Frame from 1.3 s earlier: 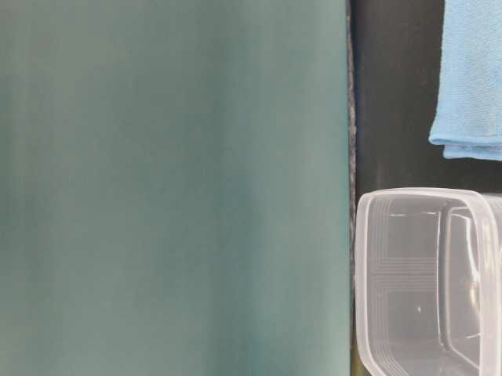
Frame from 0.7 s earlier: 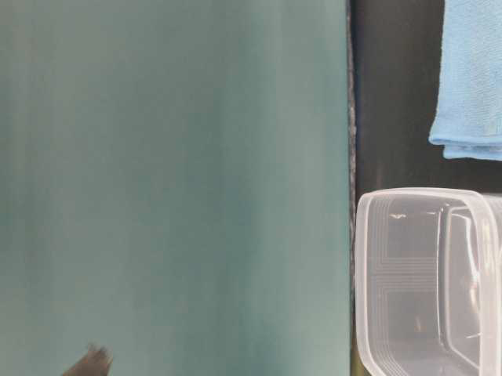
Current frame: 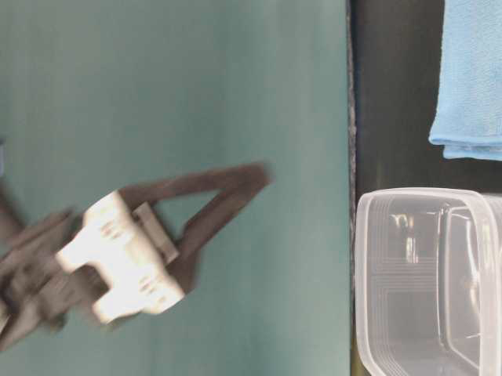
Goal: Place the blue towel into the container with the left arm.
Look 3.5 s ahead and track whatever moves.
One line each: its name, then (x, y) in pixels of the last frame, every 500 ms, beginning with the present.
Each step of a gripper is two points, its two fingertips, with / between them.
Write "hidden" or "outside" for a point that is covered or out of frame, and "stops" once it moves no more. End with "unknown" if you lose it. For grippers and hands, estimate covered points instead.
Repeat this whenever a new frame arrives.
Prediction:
blue towel: (475, 78) (475, 78) (475, 78) (469, 76) (387, 146) (282, 265) (327, 295) (423, 304)
black robot gripper: (264, 167)/(268, 177) (448, 34)/(450, 45) (500, 34)/(500, 56) (474, 33)/(475, 46) (370, 119)/(372, 128) (248, 261)/(251, 269) (293, 303)/(296, 311) (299, 289)/(324, 316)

